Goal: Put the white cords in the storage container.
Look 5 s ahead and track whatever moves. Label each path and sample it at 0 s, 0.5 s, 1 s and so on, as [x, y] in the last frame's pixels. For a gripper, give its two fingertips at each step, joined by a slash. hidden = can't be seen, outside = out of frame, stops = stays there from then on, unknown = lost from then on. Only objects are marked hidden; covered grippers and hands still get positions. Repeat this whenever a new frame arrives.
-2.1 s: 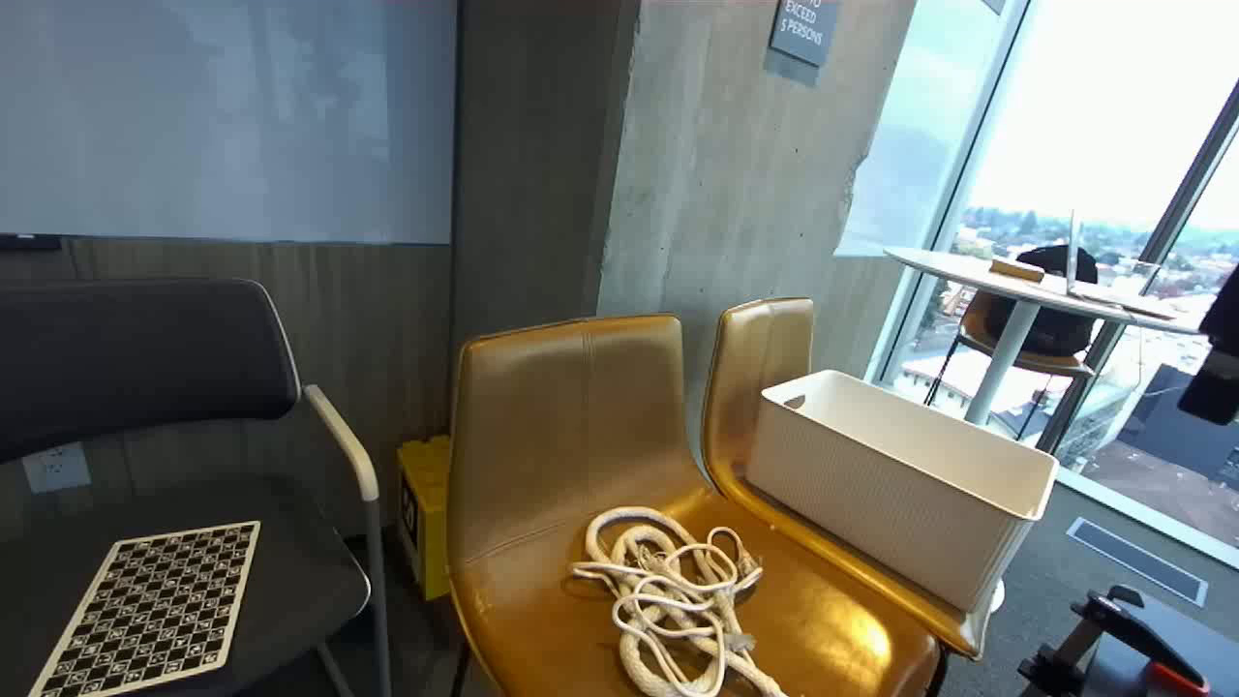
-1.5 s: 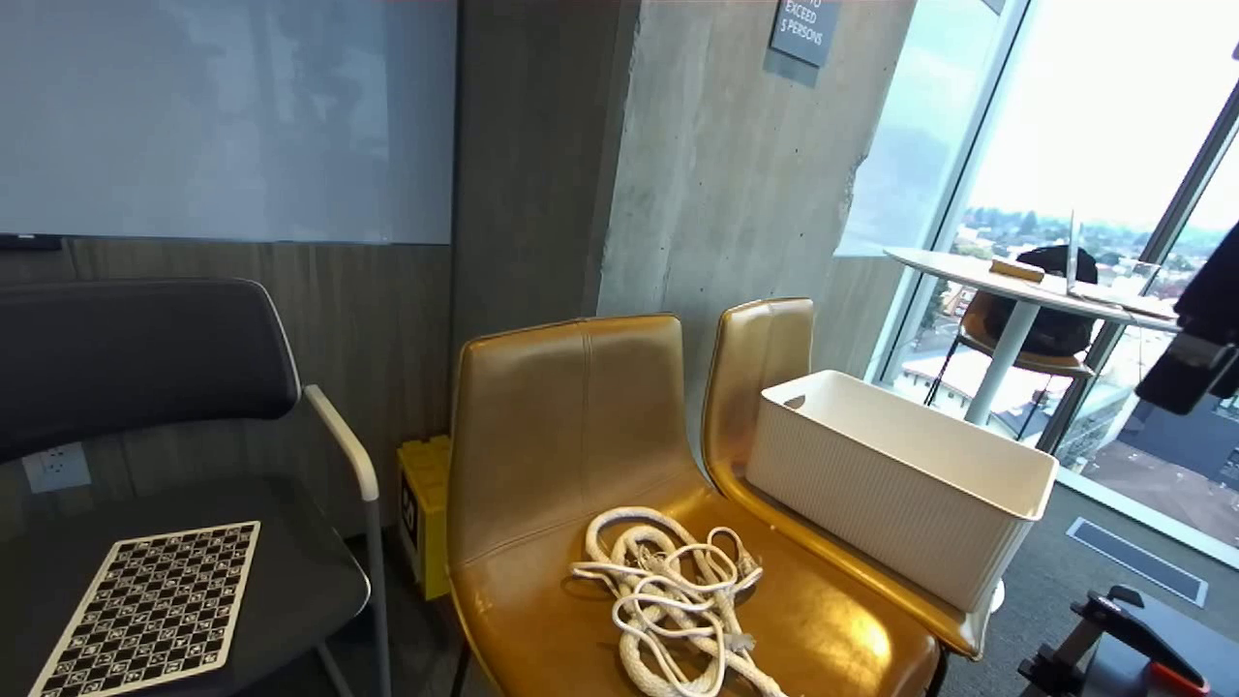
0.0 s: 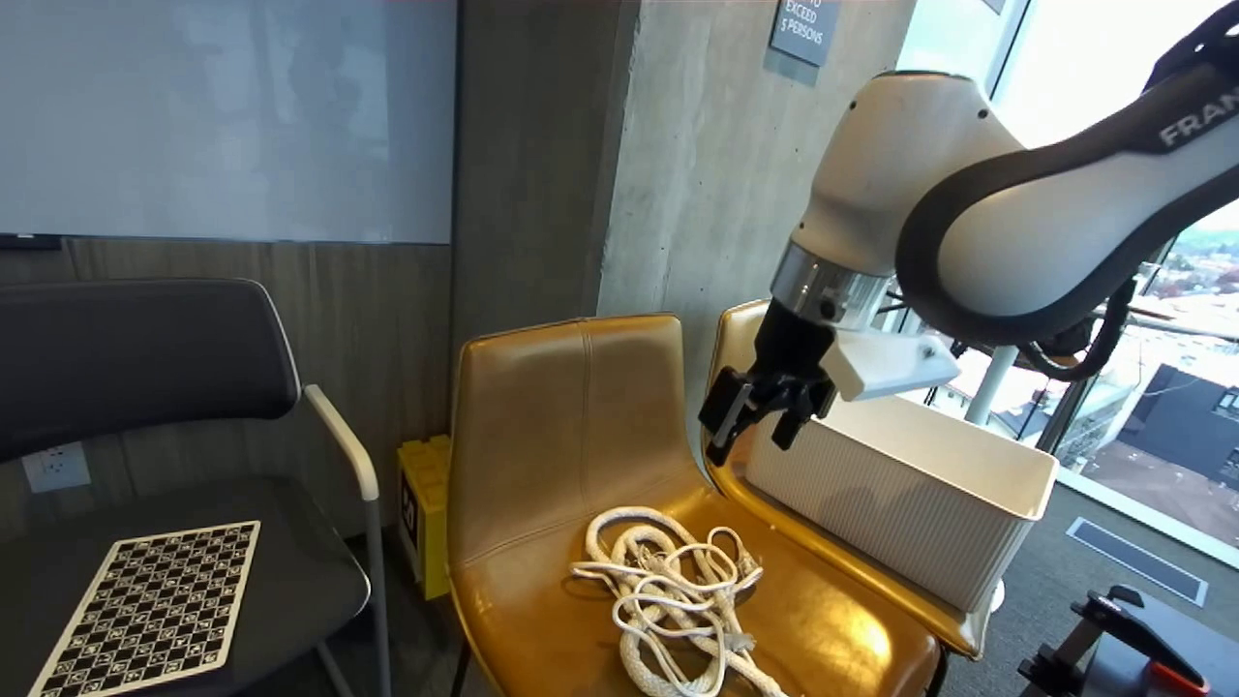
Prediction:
tangled bundle of white cords: [674, 585] [674, 585] [674, 585] [674, 585] [674, 586] [679, 588] [682, 587] [682, 579] [702, 500] [759, 367] [845, 231]
short thick white rope: [670, 635] [670, 635] [670, 635] [670, 635] [670, 636] [671, 638] [674, 640] [674, 640] [660, 603] [663, 578] [699, 601]
gripper: [777, 442]/[717, 457] [757, 510]/[702, 538] [746, 541]/[697, 580] [728, 563]/[685, 611] [713, 568]/[675, 624] [717, 572]/[688, 615] [709, 587]/[699, 601] [703, 578]/[697, 586] [699, 476]/[691, 483] [760, 298]/[750, 301] [897, 93]/[887, 93]

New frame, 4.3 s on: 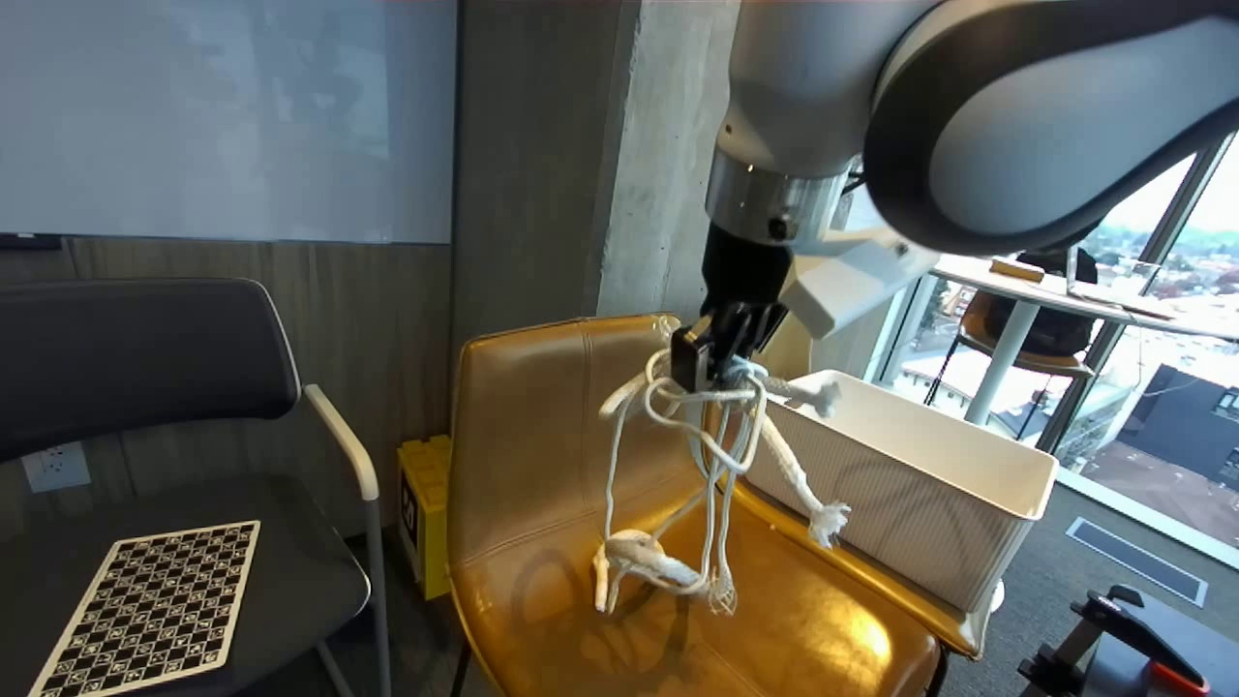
tangled bundle of white cords: [718, 430] [805, 294] [891, 158] [950, 76] [960, 100] [975, 144] [986, 229] [993, 284] hidden hidden hidden
short thick white rope: [647, 567] [682, 591] [718, 614] [741, 629] stops
gripper: [721, 387]/[712, 393] [822, 190]/[812, 191] [976, 10]/[965, 8] outside [986, 41]/[975, 39] [1006, 102]/[996, 101] [1005, 200]/[996, 199] [1013, 251]/[1005, 250] [1022, 262]/[987, 257] [1004, 292]/[957, 287] [956, 367]/[914, 371]

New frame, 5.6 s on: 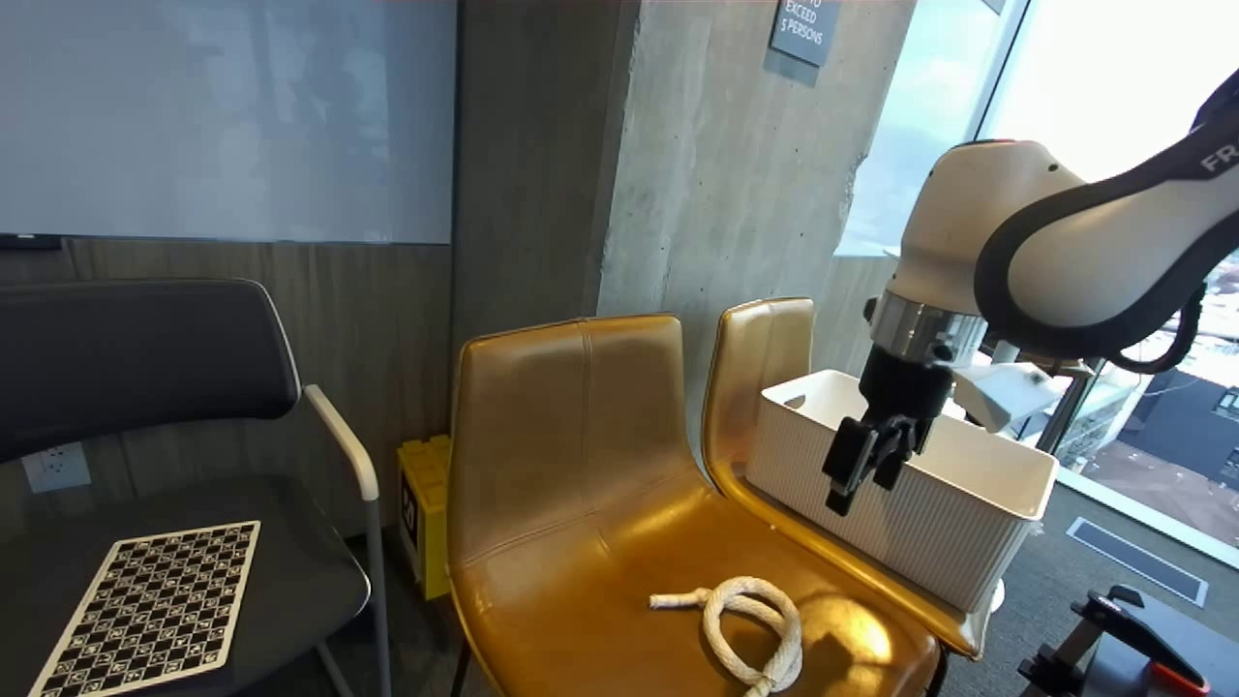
short thick white rope: [741, 629] [741, 629] [741, 629] [739, 631] [738, 630] [738, 629] [738, 628] [727, 604] [714, 453] [796, 279] [854, 250]
gripper: [880, 484]/[838, 508] [844, 552]/[803, 583] [813, 595]/[791, 614] [783, 606]/[779, 610] [789, 587]/[762, 608] [790, 584]/[767, 602] [779, 594]/[772, 599] [763, 551]/[755, 556] [776, 378]/[766, 380] [884, 188]/[873, 187] [973, 102]/[962, 99]

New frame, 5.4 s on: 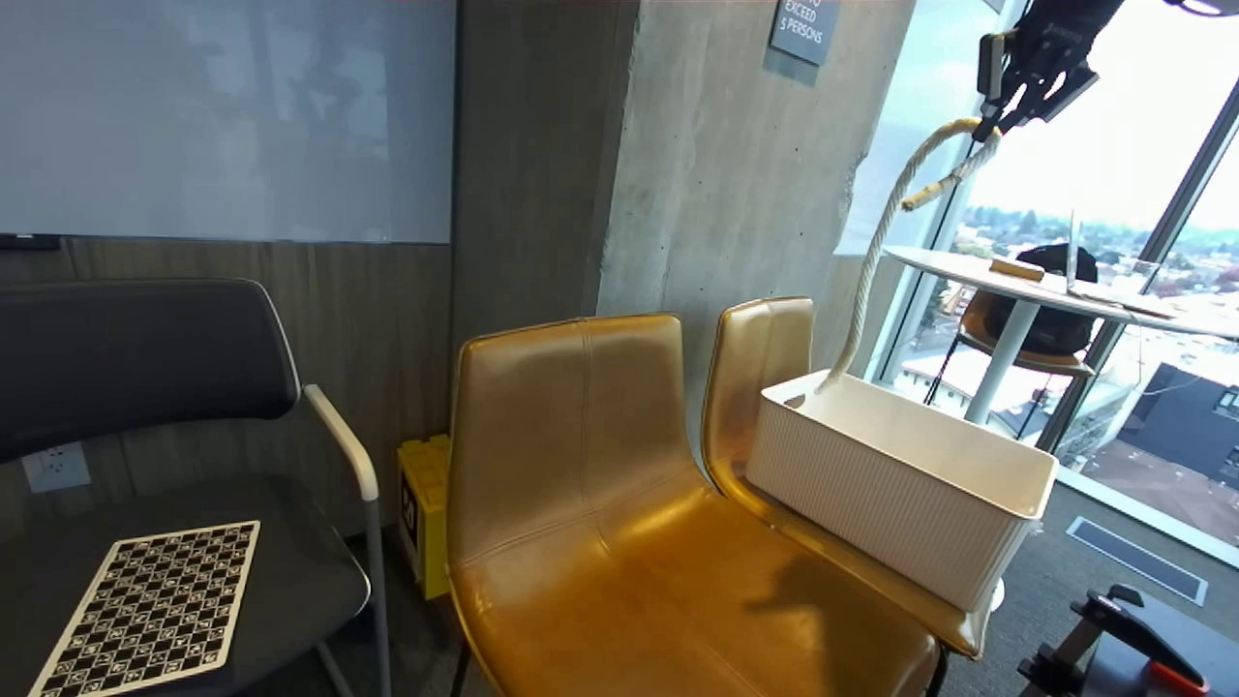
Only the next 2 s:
short thick white rope: [898, 236] [948, 284] [966, 329] hidden hidden
gripper: [990, 146]/[980, 143] [1025, 217]/[1015, 214] [1029, 271]/[1019, 269] [1015, 276]/[973, 267] [991, 296]/[927, 283]

